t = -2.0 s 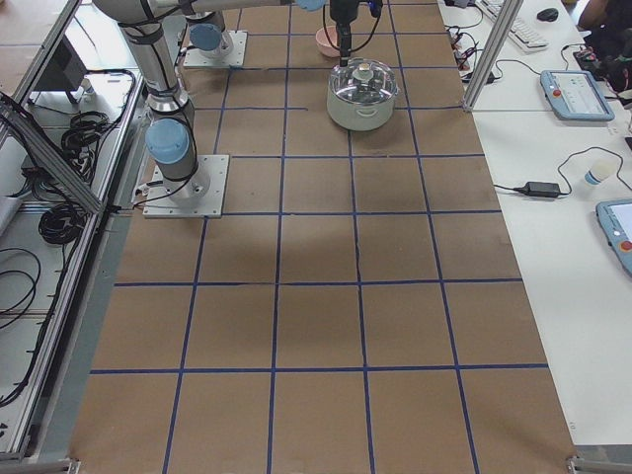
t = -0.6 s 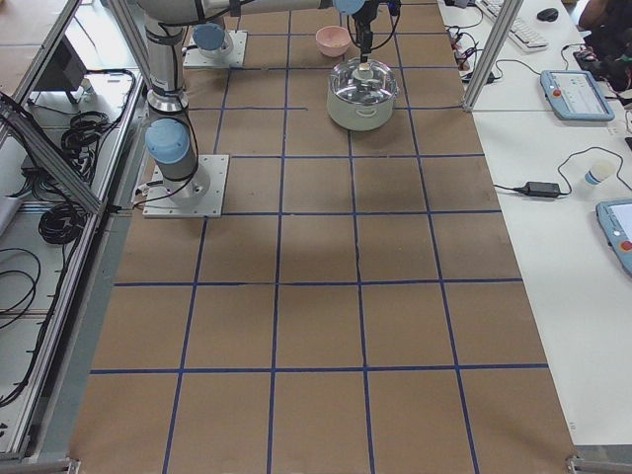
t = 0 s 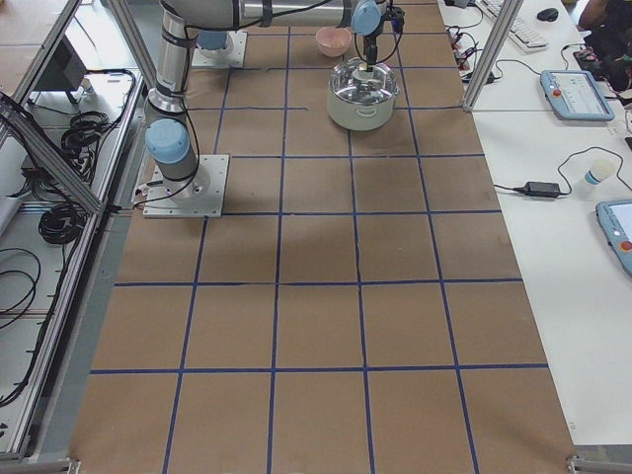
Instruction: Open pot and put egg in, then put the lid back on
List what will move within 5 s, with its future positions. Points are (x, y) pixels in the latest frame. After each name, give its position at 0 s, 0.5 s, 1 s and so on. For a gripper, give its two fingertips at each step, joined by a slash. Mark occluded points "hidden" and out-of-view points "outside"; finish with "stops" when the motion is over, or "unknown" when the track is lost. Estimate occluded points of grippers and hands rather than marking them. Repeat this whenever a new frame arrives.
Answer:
glass pot lid: (362, 80) (362, 80) (362, 80) (363, 72) (360, 67) (346, 82) (337, 88) stops
robot's left gripper: outside/(332, 8) (332, 3)/(338, 14) (332, 12)/(343, 22) (333, 16)/(348, 25) (334, 23)/(351, 29) (332, 30)/(348, 36) (332, 30)/(348, 36) (333, 29)/(348, 36) (330, 32)/(343, 41) stops
robot's right gripper: (367, 57)/(370, 73) (365, 66)/(368, 81) (365, 71)/(367, 79) (367, 64)/(369, 73) (366, 47)/(367, 57) (348, 68)/(348, 79) (341, 71)/(341, 82) stops

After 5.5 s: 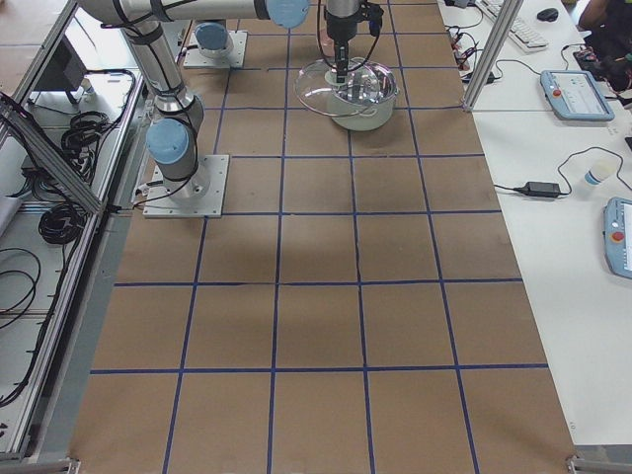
blue teach pendant: (623, 237) (623, 237) (623, 237) (623, 237) (623, 237) (623, 243) (623, 248) (625, 258) (627, 267) (628, 270) (628, 273)
robot's left gripper: (331, 35)/(343, 44) (333, 37)/(345, 45) (334, 39)/(345, 47) (332, 41)/(344, 49) (331, 43)/(342, 51) (332, 46)/(341, 52) (333, 48)/(339, 52) (334, 46)/(340, 50) (336, 37)/(342, 42) (347, 26)/(354, 29) (360, 23)/(367, 26)

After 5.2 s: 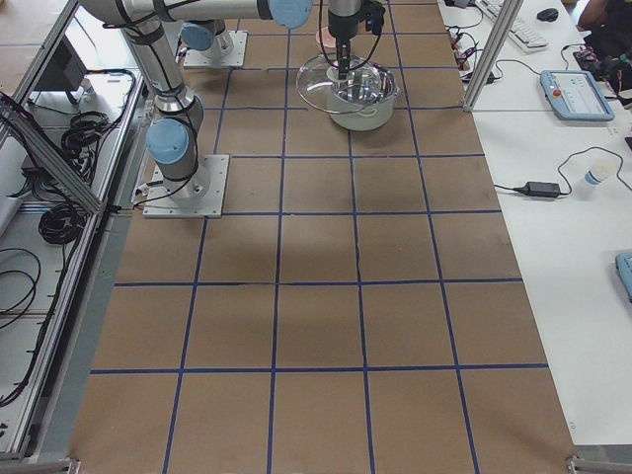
glass pot lid: (339, 84) (338, 84) (338, 85) (340, 84) (344, 81) (349, 79) (356, 78) (362, 77) stops
brown egg: hidden hidden hidden (371, 70) (371, 80) (371, 87) stops
robot's left gripper: (363, 29)/(370, 33) (370, 49)/(375, 53) (372, 64)/(375, 69) (374, 69)/(376, 75) (373, 71)/(375, 78) (377, 48)/(380, 58) outside/(356, 8) outside outside outside outside
robot's right gripper: (342, 67)/(343, 79) (341, 67)/(342, 79) (341, 68)/(342, 79) (341, 68)/(342, 80) (343, 66)/(344, 77) (355, 65)/(357, 77) (365, 62)/(367, 72) (368, 60)/(370, 70) (369, 66)/(371, 75) stops

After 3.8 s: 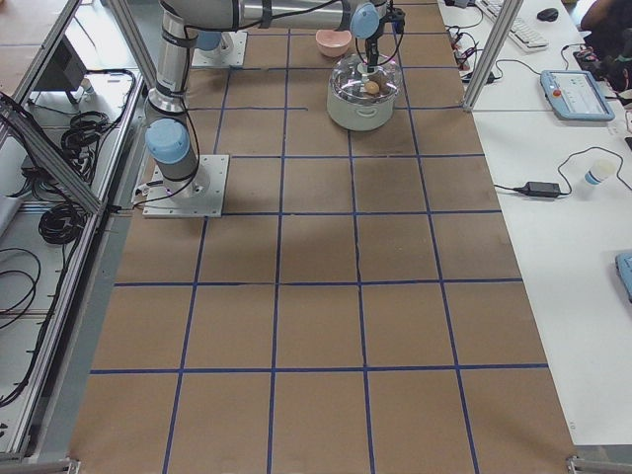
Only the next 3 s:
robot's right gripper: (369, 64)/(371, 73) (368, 67)/(370, 76) (367, 68)/(369, 76) (365, 70)/(367, 78) (365, 70)/(367, 79) (368, 48)/(372, 64) (356, 42)/(358, 59)

